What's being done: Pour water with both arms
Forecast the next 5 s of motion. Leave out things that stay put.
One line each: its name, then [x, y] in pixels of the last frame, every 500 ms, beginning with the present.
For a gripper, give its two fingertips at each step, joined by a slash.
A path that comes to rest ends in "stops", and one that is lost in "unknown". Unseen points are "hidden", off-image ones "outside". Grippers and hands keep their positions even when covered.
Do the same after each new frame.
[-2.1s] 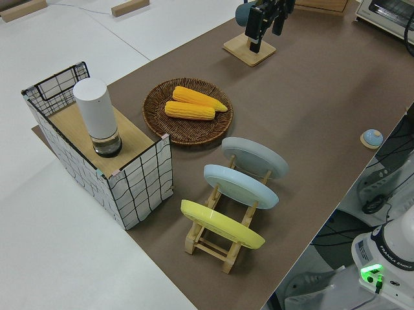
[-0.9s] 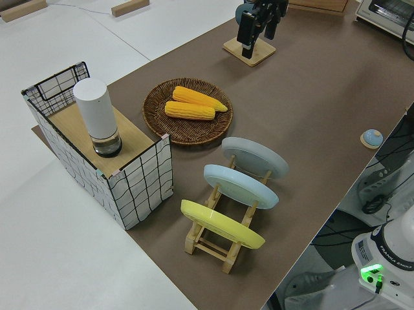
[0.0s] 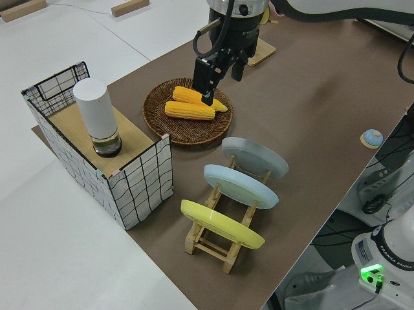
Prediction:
robot's left gripper: [234, 83]/[206, 106] [207, 96]/[174, 119] [172, 100]/[136, 125] [140, 97]/[104, 124] [127, 110]/[94, 136] [116, 117]/[83, 142] [115, 106]/[83, 130] [113, 108]/[82, 132] [105, 113]/[85, 129] [105, 113]/[84, 129] [101, 109]/[80, 126]
robot's right gripper: outside [327, 7]/[319, 16] outside/[302, 5] outside/[293, 1] outside/[286, 9] outside/[282, 2] outside/[280, 3] outside outside outside outside

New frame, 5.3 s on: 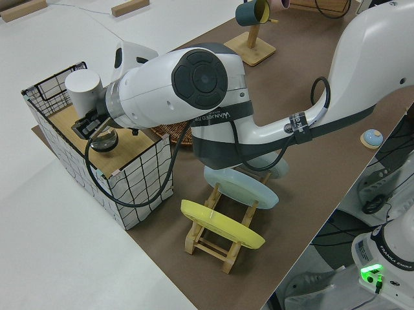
clear water bottle with white sleeve: [92, 111] [92, 107] [95, 96] [105, 76] [124, 59] [146, 42] [168, 25] [212, 31] [241, 45] [261, 57] [268, 63]
pink mug: [277, 0] hidden hidden hidden hidden hidden hidden [307, 67] [297, 78] [287, 89] [286, 90]
robot's left gripper: [100, 106]/[79, 123] [99, 102]/[78, 120] [100, 92]/[79, 111] [112, 72]/[93, 91] [133, 49]/[115, 67] [159, 29]/[144, 47] [182, 27]/[169, 42] [212, 33]/[202, 47] [241, 44]/[234, 57] [260, 58]/[254, 70] [270, 67]/[265, 79]
robot's right gripper: outside outside outside outside outside outside [329, 25]/[328, 25] [322, 54]/[321, 54] [310, 69]/[309, 69] [301, 84]/[300, 84] [302, 77]/[289, 76]

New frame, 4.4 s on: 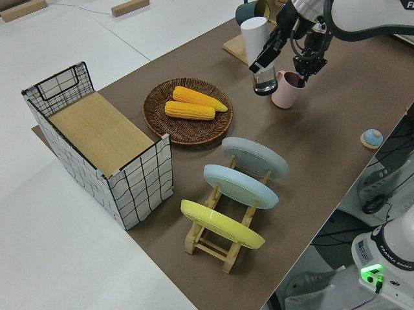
clear water bottle with white sleeve: [260, 56] [267, 62] [274, 67] [286, 73] [298, 80] [311, 86] [312, 88] [313, 89] [314, 90] [313, 88] [313, 87]
robot's left gripper: [257, 55]/[251, 67] [268, 66]/[262, 78] [273, 68]/[267, 80] [284, 72]/[278, 84] [304, 72]/[298, 82] [312, 87]/[306, 96] [309, 91]/[303, 99] [310, 93]/[304, 101] [315, 94]/[308, 101] [314, 91]/[307, 98] [314, 90]/[307, 97]
robot's right gripper: [302, 82]/[301, 82] [302, 82]/[293, 81] [309, 45]/[289, 38] outside outside outside outside outside outside stops

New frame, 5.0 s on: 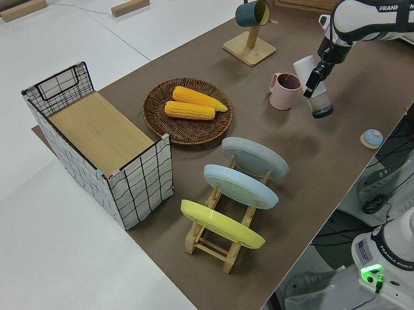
clear water bottle with white sleeve: [313, 87] [310, 86] [306, 85] [301, 84] [262, 72] [223, 61] [200, 46] [178, 31] [153, 42] [128, 54] [108, 68]
robot's left gripper: [314, 90]/[307, 97] [311, 85]/[305, 93] [310, 83]/[304, 91] [301, 88]/[296, 97] [269, 85]/[264, 96] [223, 64]/[219, 76] [196, 45]/[191, 57] [176, 33]/[169, 45] [151, 37]/[138, 52] [123, 53]/[105, 70] [109, 80]/[88, 99]

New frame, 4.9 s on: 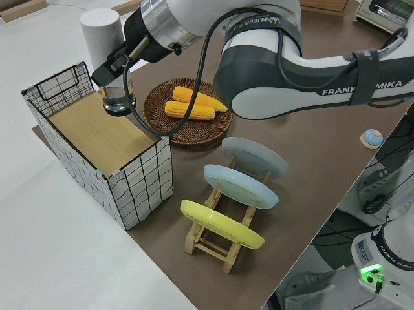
clear water bottle with white sleeve: [109, 63] [106, 81] [102, 100] [98, 117] stops
robot's left gripper: [111, 72]/[91, 90] [106, 97]/[85, 116] [103, 107]/[84, 125] [104, 112]/[86, 130] [104, 113]/[86, 131] [110, 105]/[82, 132] [110, 105]/[81, 132] [113, 110]/[84, 137] [123, 109]/[96, 138] [146, 100]/[120, 129] [193, 67]/[171, 93]

